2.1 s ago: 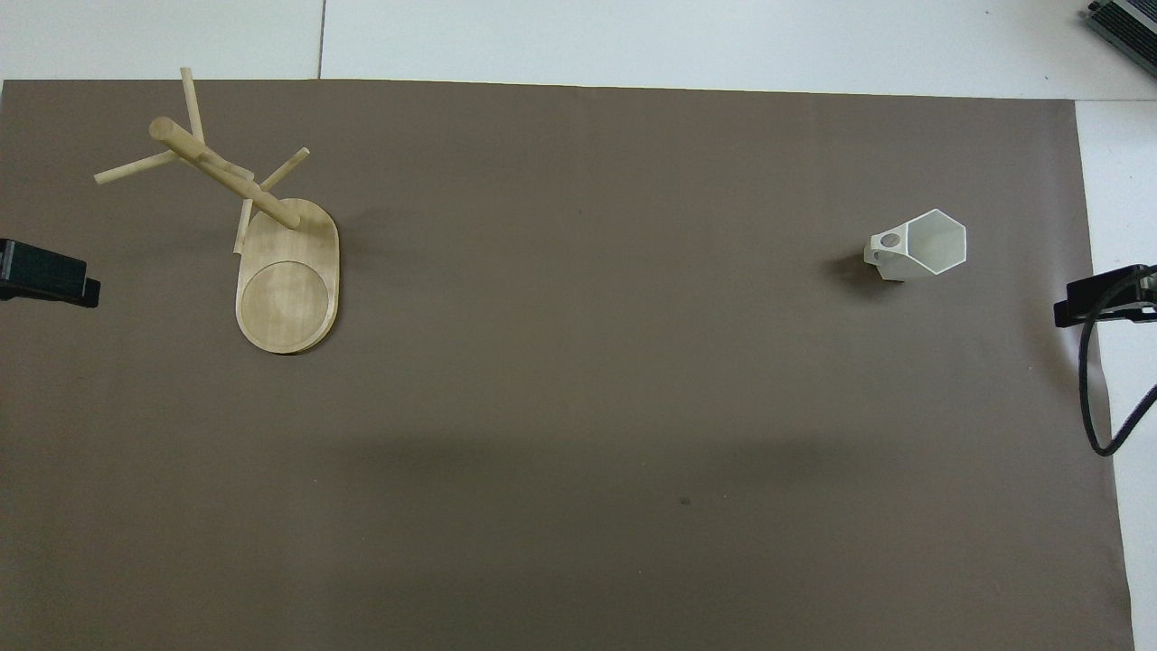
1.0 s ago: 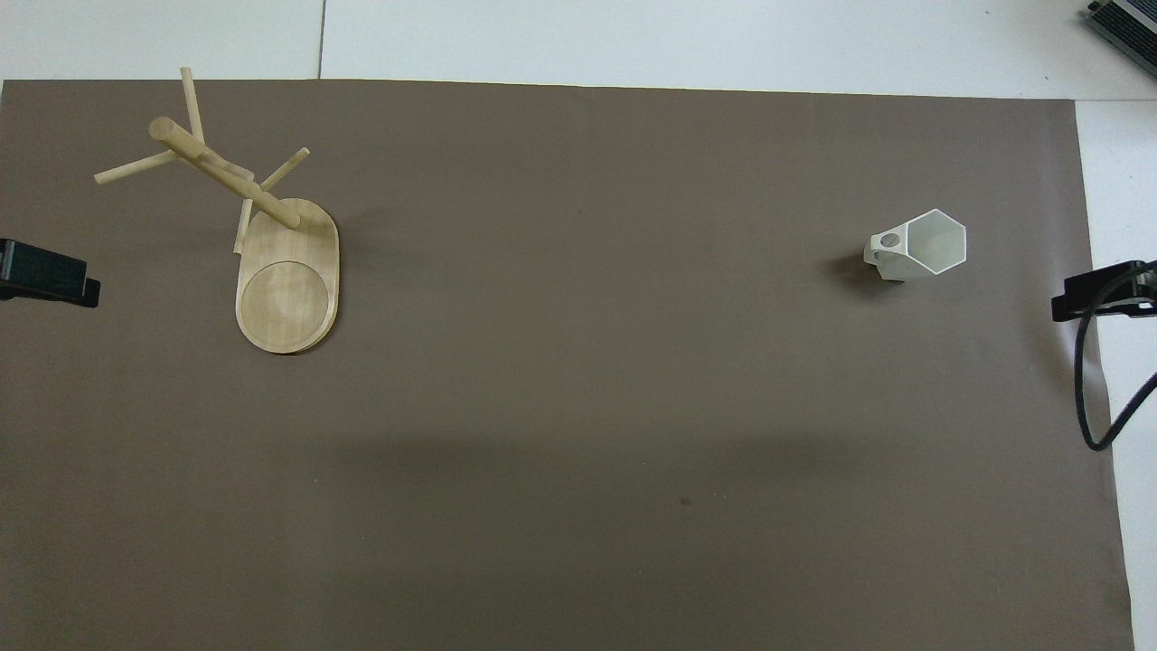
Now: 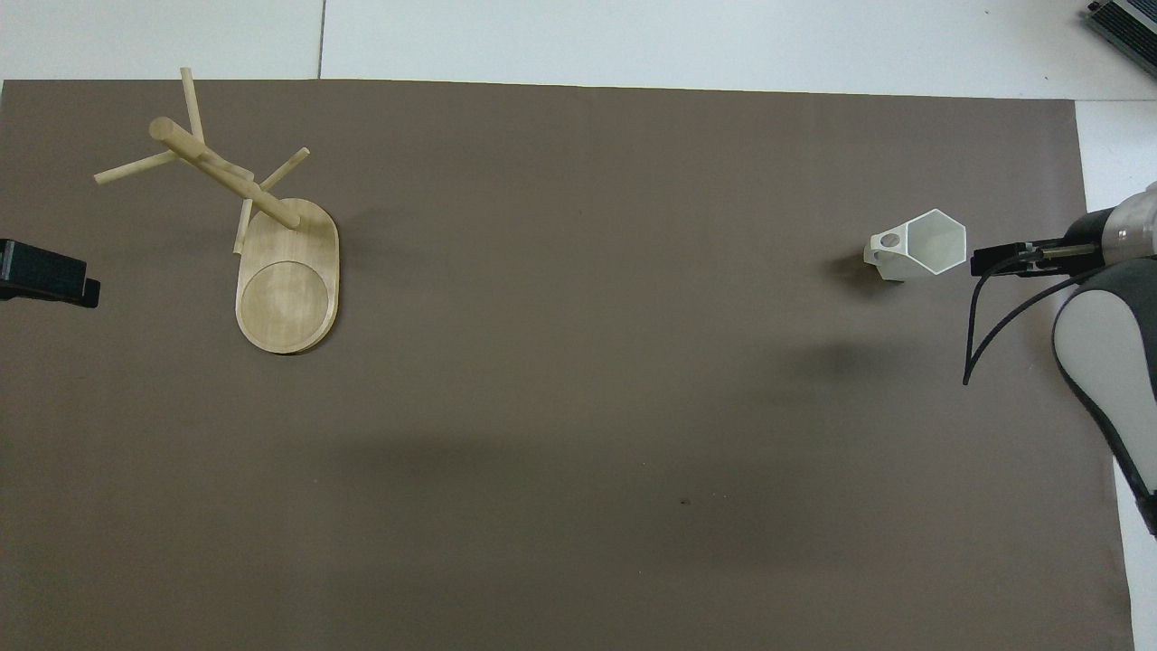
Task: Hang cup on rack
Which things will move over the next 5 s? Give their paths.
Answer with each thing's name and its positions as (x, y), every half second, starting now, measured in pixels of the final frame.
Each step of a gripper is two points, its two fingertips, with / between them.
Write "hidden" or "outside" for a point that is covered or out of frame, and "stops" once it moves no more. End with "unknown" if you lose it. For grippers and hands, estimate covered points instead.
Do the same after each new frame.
white hexagonal cup: (918, 244) (918, 244) (918, 244) (919, 245) (924, 248) (921, 247) (878, 233) (771, 207) (646, 197) (532, 210) (493, 202)
robot's left gripper: (86, 291)/outside (86, 291)/outside (86, 291)/outside (86, 291)/outside (86, 291)/outside (86, 291)/outside (86, 291)/outside (86, 291)/outside (96, 295)/outside (165, 275)/(60, 315) (226, 214)/(170, 306)
robot's right gripper: (1055, 262)/(976, 266) (1022, 249)/(952, 252) (985, 255)/(921, 256) (974, 253)/(927, 255) (952, 249)/(949, 249) (957, 250)/(954, 250) (913, 240)/(911, 240) (787, 210)/(786, 210) (669, 204)/(668, 203) (557, 217)/(555, 217) (526, 214)/(525, 213)

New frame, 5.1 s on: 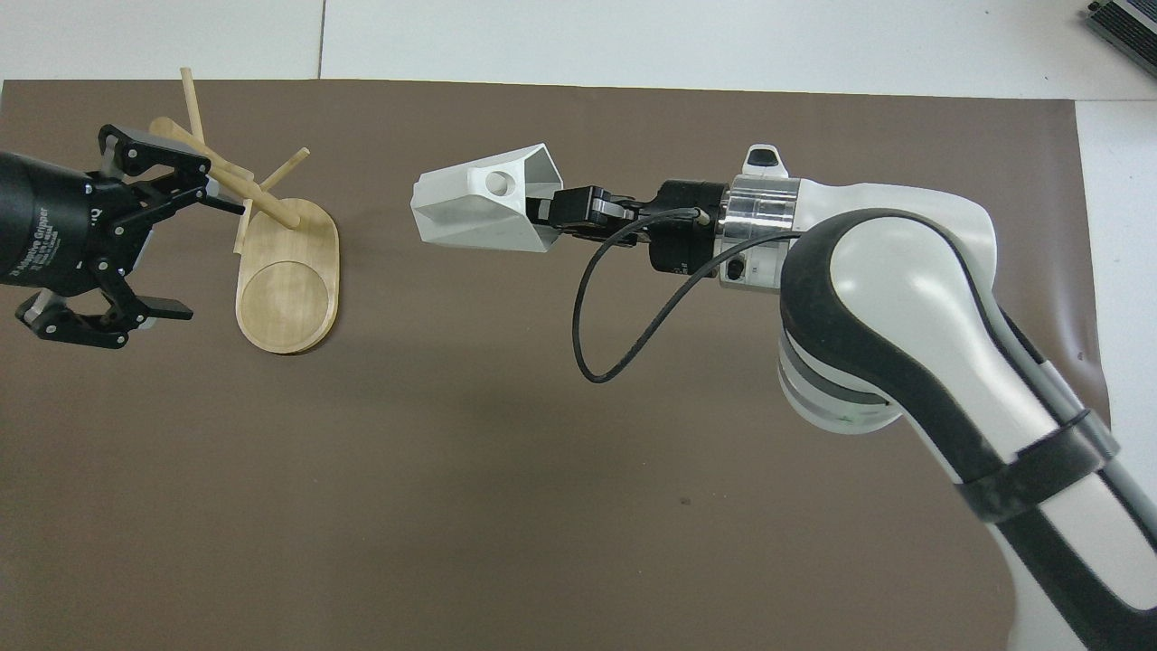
white hexagonal cup: (488, 201) (421, 221) (394, 240) (380, 251) (381, 248) (369, 237) (352, 217) (341, 206) (324, 201) (314, 200) (307, 198)
robot's left gripper: (232, 207)/(182, 303) (280, 185)/(273, 293) (335, 194)/(327, 295) (352, 199)/(345, 300) (357, 216)/(353, 290) (345, 211)/(344, 284) (328, 204)/(336, 273) (308, 206)/(334, 263) (285, 212)/(325, 256) (286, 222)/(330, 255) (279, 222)/(327, 245)
robot's right gripper: (520, 211)/(518, 210) (455, 227)/(453, 226) (420, 254)/(418, 253) (415, 258)/(413, 257) (418, 254)/(416, 254) (424, 257)/(409, 251) (458, 263)/(409, 238) (505, 244)/(445, 242) (600, 215)/(541, 245) (724, 206)/(669, 249) (894, 214)/(835, 249)

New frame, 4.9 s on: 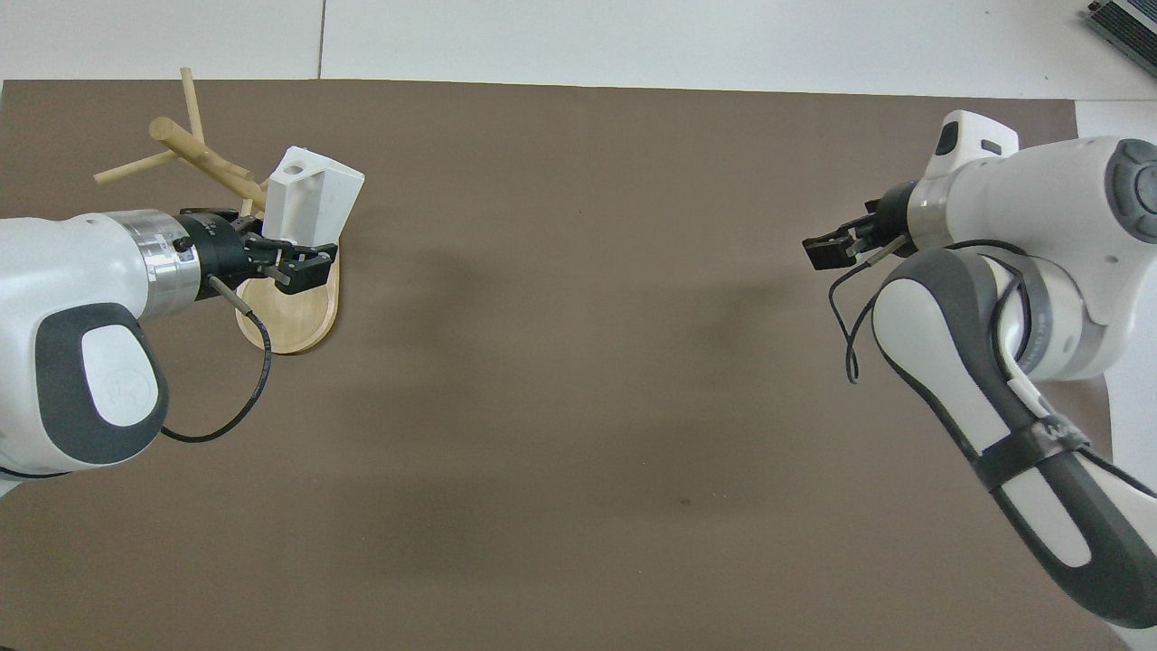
white hexagonal cup: (311, 201) (284, 186) (272, 183) (258, 180) stops
robot's left gripper: (283, 223)/(330, 247) (259, 215)/(309, 232) (253, 213)/(302, 223) (241, 209)/(290, 216) (237, 209)/(286, 215) (215, 210)/(281, 217) (218, 212)/(283, 238) (205, 213)/(254, 279) (222, 253)/(205, 341) (215, 290)/(137, 335) (158, 304)/(60, 319)
robot's right gripper: (865, 210)/(807, 245) (976, 256)/(908, 274) (1034, 267)/(954, 274) (1089, 292)/(1000, 297) (1131, 317)/(1035, 323) outside/(1063, 336) outside/(1064, 339) outside/(1068, 324) outside/(1072, 316) stops

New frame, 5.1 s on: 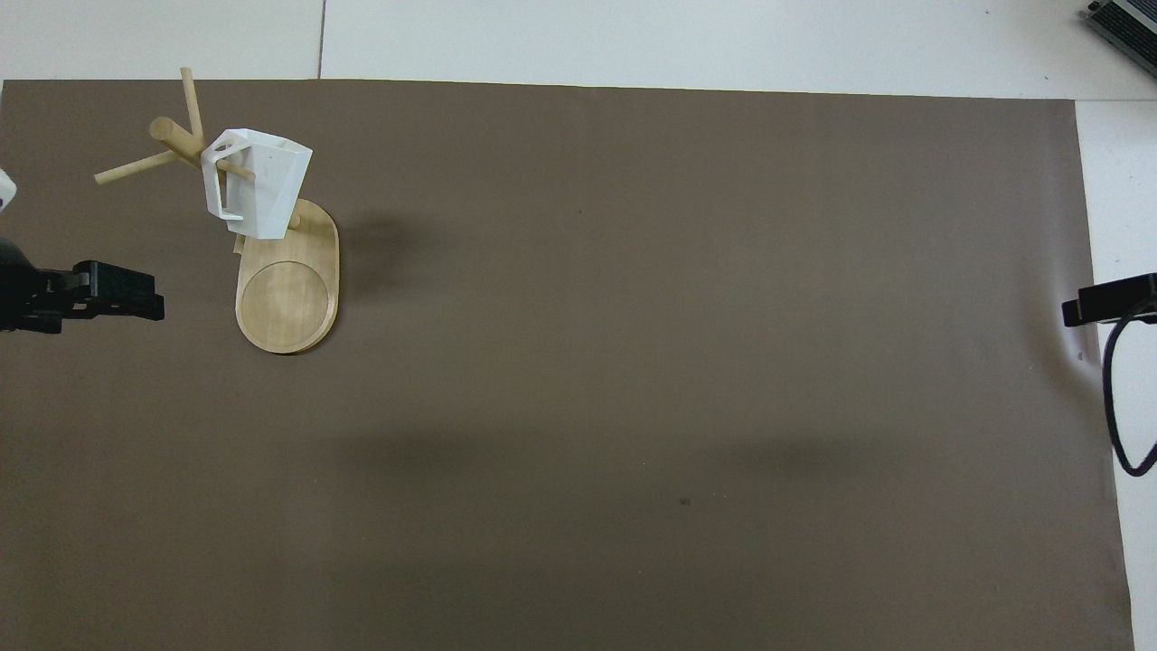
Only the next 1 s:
robot's left gripper: (152, 305)/(53, 318) (121, 302)/(15, 308) (112, 307)/(5, 308)

